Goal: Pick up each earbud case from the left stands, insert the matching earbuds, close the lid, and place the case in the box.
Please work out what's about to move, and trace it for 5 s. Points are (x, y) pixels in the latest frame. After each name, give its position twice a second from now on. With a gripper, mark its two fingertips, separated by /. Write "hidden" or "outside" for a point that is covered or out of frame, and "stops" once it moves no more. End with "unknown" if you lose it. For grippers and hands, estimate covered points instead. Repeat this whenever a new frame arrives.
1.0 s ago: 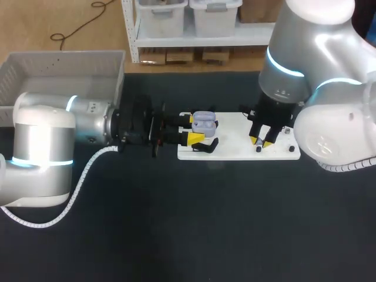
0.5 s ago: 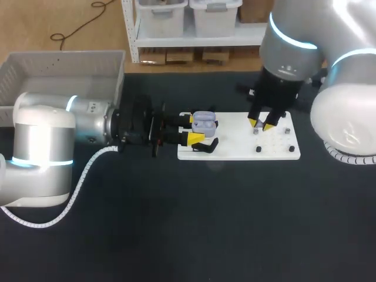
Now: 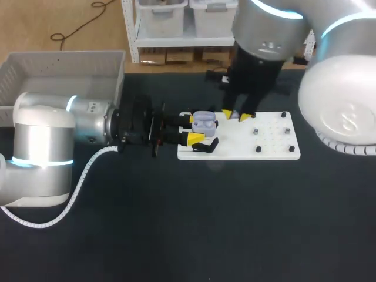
lavender earbud: (234, 115) (228, 112) (217, 112) (210, 116) (206, 117) (203, 119) (201, 120) (200, 120) (200, 121) stops
robot's right gripper: (233, 117)/(241, 119) (224, 114)/(232, 115) (215, 114)/(223, 113) (207, 117)/(214, 115) (204, 118)/(211, 116) (199, 120)/(207, 118) (197, 122)/(204, 120) (197, 122)/(204, 120) (196, 123)/(204, 122) (181, 113)/(215, 107) (200, 95)/(240, 99)

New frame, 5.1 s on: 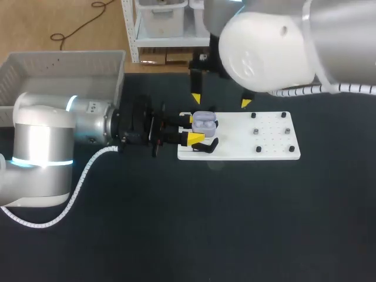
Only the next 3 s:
lavender earbud case: (204, 124) (204, 126) (203, 124) (192, 117) (147, 96) (102, 75) (66, 58)
robot's left gripper: (205, 126)/(204, 135) (205, 126)/(204, 135) (205, 126)/(204, 135) (199, 118)/(199, 126) (166, 86)/(168, 93) (93, 67)/(97, 73) (60, 60)/(66, 64)
robot's right gripper: (202, 101)/(241, 105) (207, 112)/(246, 117) (205, 108)/(245, 113) (216, 99)/(261, 100) (224, 107)/(270, 109) stops

